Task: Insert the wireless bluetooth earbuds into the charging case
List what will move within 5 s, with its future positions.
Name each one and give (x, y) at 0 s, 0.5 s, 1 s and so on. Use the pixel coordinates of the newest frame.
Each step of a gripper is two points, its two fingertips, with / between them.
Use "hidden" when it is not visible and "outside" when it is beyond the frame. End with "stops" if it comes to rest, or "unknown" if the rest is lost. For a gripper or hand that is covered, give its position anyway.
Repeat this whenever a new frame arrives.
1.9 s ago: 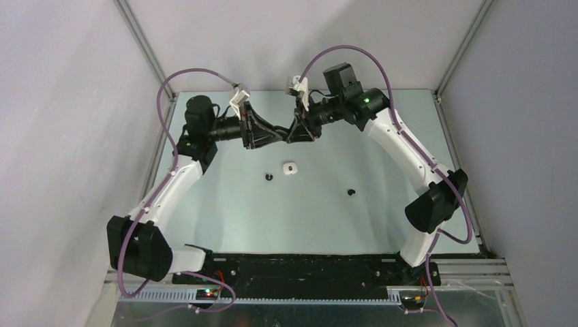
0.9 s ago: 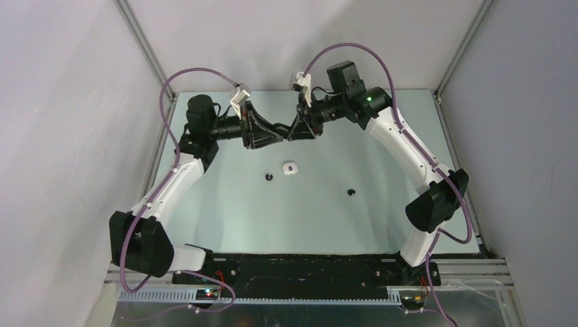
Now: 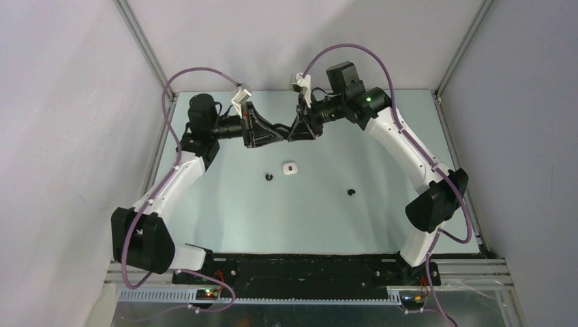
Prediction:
robot's left gripper: (283, 133)/(284, 137) (284, 135)/(285, 138) (284, 134)/(285, 137) (284, 135)/(284, 138) (284, 130)/(285, 134) (285, 128)/(285, 131) (285, 126)/(285, 129) (282, 123)/(283, 127) stops
robot's right gripper: (288, 138)/(288, 134) (287, 136)/(290, 128) (288, 131)/(291, 125) (287, 132)/(288, 128) (286, 130)/(287, 127) (286, 129)/(287, 126) (287, 126)/(287, 123) (287, 125)/(288, 122) stops

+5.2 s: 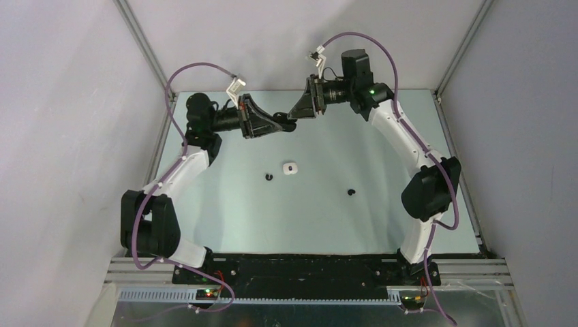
black charging case: (285, 122) (285, 123) (285, 125) (285, 129) (283, 131) (282, 128) (282, 127) (283, 128) (284, 130) (287, 135) (291, 143)
robot's left gripper: (282, 125)/(282, 127) (282, 126)/(283, 128) (282, 127)/(282, 129) (282, 128)/(282, 131) (281, 131)/(281, 133) (279, 129)/(280, 132) (279, 129)/(280, 132) (280, 130)/(280, 132) (280, 131)/(281, 133) (274, 132)/(279, 138) (270, 125)/(275, 129)
robot's right gripper: (288, 116)/(291, 112) (288, 114)/(292, 111) (288, 115)/(292, 110) (306, 102)/(312, 93) (288, 131)/(291, 121) (287, 126)/(289, 121) (286, 122)/(288, 118) (286, 123)/(287, 121) (287, 124)/(288, 122) (290, 124)/(290, 123) (294, 143)/(294, 142)

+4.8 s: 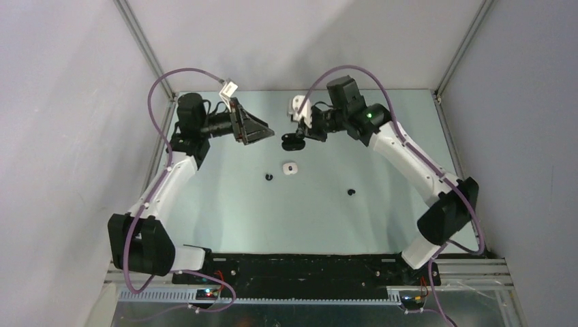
black charging case: (293, 142) (287, 145) (283, 146) stops
robot's left gripper: (268, 125)/(274, 131) (275, 135)/(280, 137) stops
robot's right gripper: (296, 134)/(296, 133) (290, 137)/(290, 136) (283, 136)/(283, 135) (283, 136)/(282, 135) (282, 136)/(282, 135) (282, 136)/(282, 135) (295, 130)/(296, 118) (346, 173)/(349, 167) (351, 187)/(352, 180) stops

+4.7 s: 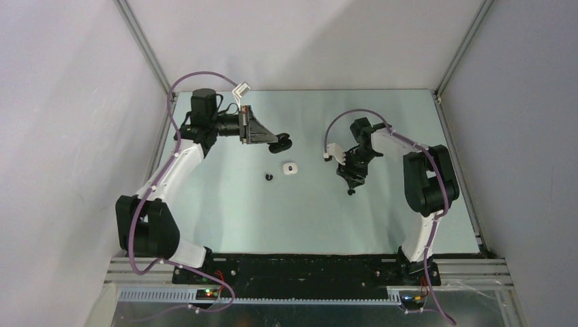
robot's right gripper: (350, 187)/(350, 178) (351, 189)/(351, 182) (351, 191)/(351, 185) (350, 191)/(350, 186) (351, 196)/(351, 194) (350, 194)/(349, 193) (341, 188)/(341, 186) (341, 191)/(341, 191) (339, 191)/(341, 189) (340, 190)/(342, 188) (341, 187)/(343, 185)

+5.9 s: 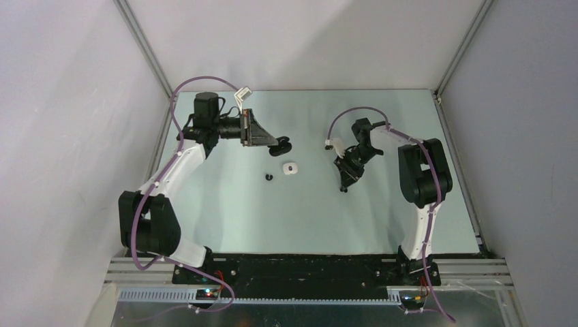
black earbud: (344, 189) (343, 190) (343, 191) (335, 175) (320, 144) hidden hidden hidden hidden hidden hidden
robot's left gripper: (277, 142)/(278, 142) (277, 142)/(278, 142) (277, 142)/(278, 142) (277, 142)/(278, 142) (285, 136)/(285, 137) (288, 137)/(289, 138) stops
robot's right gripper: (342, 188)/(343, 186) (342, 189)/(343, 186) (342, 190)/(342, 189) (344, 183)/(344, 183) (314, 140)/(314, 140) (299, 146)/(299, 146) stops

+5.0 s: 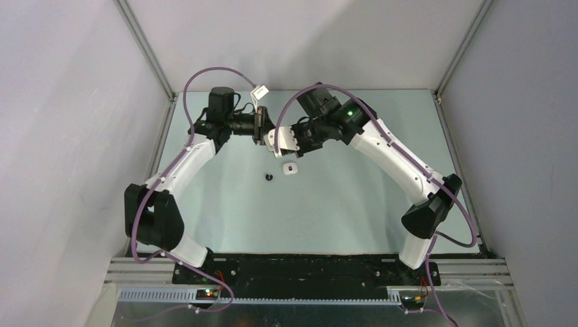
black charging case: hidden hidden (290, 145) (285, 143) (245, 130) (224, 127) (222, 130) stops
robot's left gripper: (289, 141)/(290, 141) (290, 141)/(290, 141) (290, 141)/(290, 142) (282, 138)/(283, 139) (238, 126)/(239, 126) (216, 122)/(218, 122) (216, 127)/(219, 127) (217, 128)/(219, 128) stops
robot's right gripper: (295, 146)/(295, 146) (295, 148)/(294, 143) (296, 142)/(295, 136) (315, 117)/(317, 110) (293, 164)/(293, 163) (274, 184)/(273, 181) (272, 189)/(270, 185) (269, 185)/(268, 180) (266, 181)/(265, 175) (271, 174)/(270, 171) (271, 171)/(271, 171)

